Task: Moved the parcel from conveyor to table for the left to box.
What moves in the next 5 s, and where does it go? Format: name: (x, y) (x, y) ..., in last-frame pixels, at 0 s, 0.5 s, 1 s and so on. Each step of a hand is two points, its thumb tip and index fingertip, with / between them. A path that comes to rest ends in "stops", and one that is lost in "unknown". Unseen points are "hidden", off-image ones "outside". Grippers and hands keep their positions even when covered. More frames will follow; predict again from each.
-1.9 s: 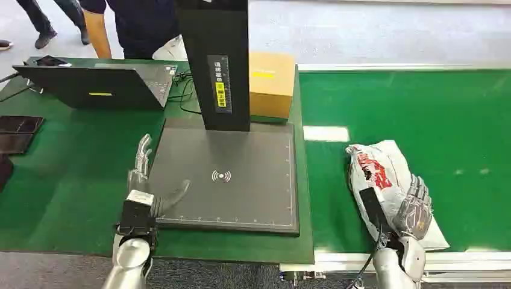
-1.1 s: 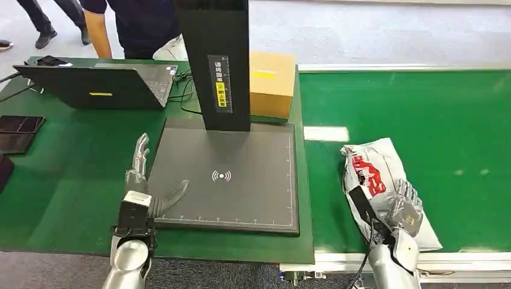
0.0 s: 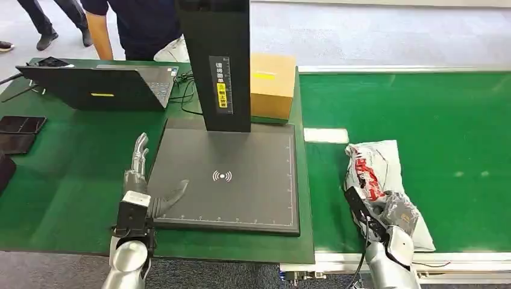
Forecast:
white plastic parcel with red print: (383, 196) (386, 199) (392, 191) (389, 171) (363, 144) (337, 139) (317, 136) (304, 138) (290, 141) (264, 154) (246, 163)
right robot hand: (366, 200)/(383, 193) (371, 201)/(386, 196) (375, 198)/(391, 189) (373, 188)/(392, 175) (359, 171)/(374, 156) (339, 167)/(348, 150) (322, 165)/(328, 147) (311, 168)/(317, 148) (300, 170)/(306, 150) (279, 178)/(281, 160) (262, 183)/(262, 165)

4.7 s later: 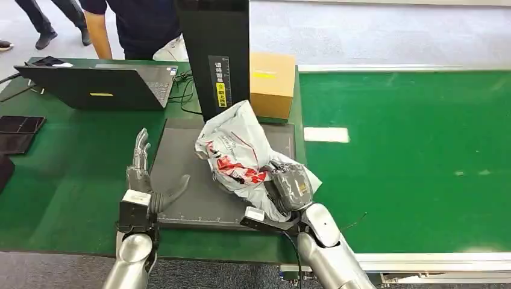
white plastic parcel with red print: (251, 161) (244, 165) (236, 168) (230, 171) (229, 171) (229, 173) (231, 174) (234, 175) (234, 175) (233, 172) (231, 167)
left robot hand: (188, 176)/(145, 129) (190, 174)/(149, 127) (193, 172)/(152, 124) (195, 169)/(155, 122) (195, 168)/(156, 121) (194, 172)/(155, 124) (194, 174)/(157, 124) (217, 180)/(203, 121) (227, 181)/(228, 136) (227, 173)/(225, 146) (222, 167)/(218, 152)
right robot hand: (267, 183)/(267, 165) (259, 183)/(259, 166) (250, 183)/(250, 166) (243, 184)/(240, 163) (242, 184)/(234, 146) (244, 181)/(258, 132) (261, 184)/(287, 136) (274, 192)/(311, 144) (285, 194)/(325, 146) (290, 195)/(331, 148) (291, 195)/(332, 148)

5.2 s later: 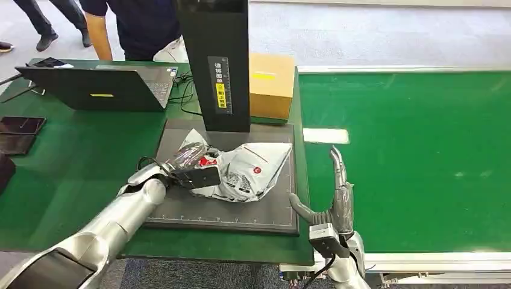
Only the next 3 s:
white plastic parcel with red print: (232, 167) (212, 132) (145, 110) (94, 108) (75, 141) (75, 168) (75, 172)
left robot hand: (221, 166)/(216, 152) (200, 149)/(184, 133) (146, 134)/(123, 126) (105, 133)/(78, 128) (88, 155)/(63, 146) (93, 168)/(65, 157) (97, 166)/(55, 137)
right robot hand: (291, 195)/(332, 148) (293, 199)/(334, 152) (295, 202)/(336, 156) stops

